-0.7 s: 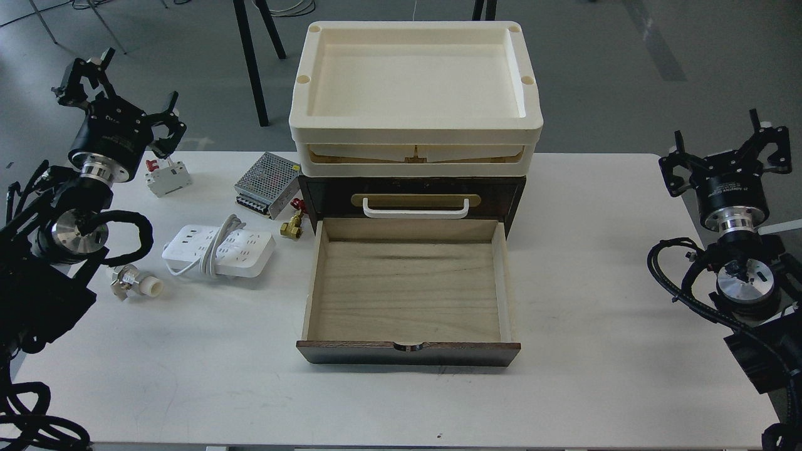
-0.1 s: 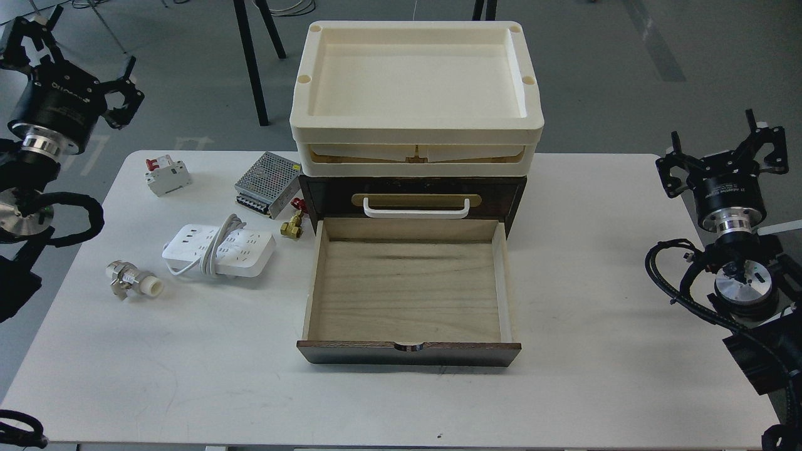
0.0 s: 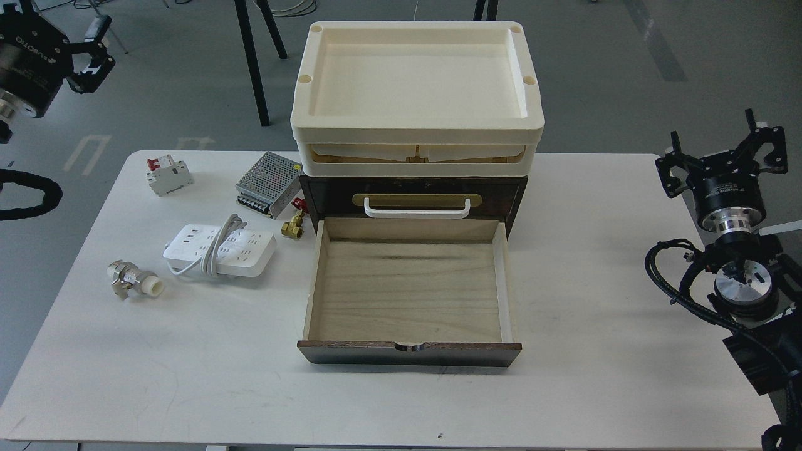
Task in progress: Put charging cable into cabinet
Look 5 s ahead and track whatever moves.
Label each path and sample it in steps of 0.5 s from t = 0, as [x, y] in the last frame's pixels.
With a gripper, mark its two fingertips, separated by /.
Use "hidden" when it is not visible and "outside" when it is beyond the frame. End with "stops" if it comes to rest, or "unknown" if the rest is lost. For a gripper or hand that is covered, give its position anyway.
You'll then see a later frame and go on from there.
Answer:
white power strip with coiled cable: [218, 251] [218, 251] [218, 251] [218, 250] [218, 246] [256, 153] [316, 60] [403, 198] [423, 279] [405, 288] [399, 296]
robot's left gripper: outside/[114, 18] [188, 62]/[158, 75] [210, 217]/[176, 201] [239, 234]/[216, 224] [222, 234]/[220, 233] [139, 114]/[137, 113] [315, 44]/[313, 40] [462, 250]/[460, 246] [426, 285]/[424, 281] [415, 279]/[401, 261] [481, 195]/[441, 179]
robot's right gripper: [747, 114]/[678, 134] [743, 117]/[675, 137] [742, 118]/[674, 138] [738, 119]/[671, 140] [730, 120]/[665, 142] stops

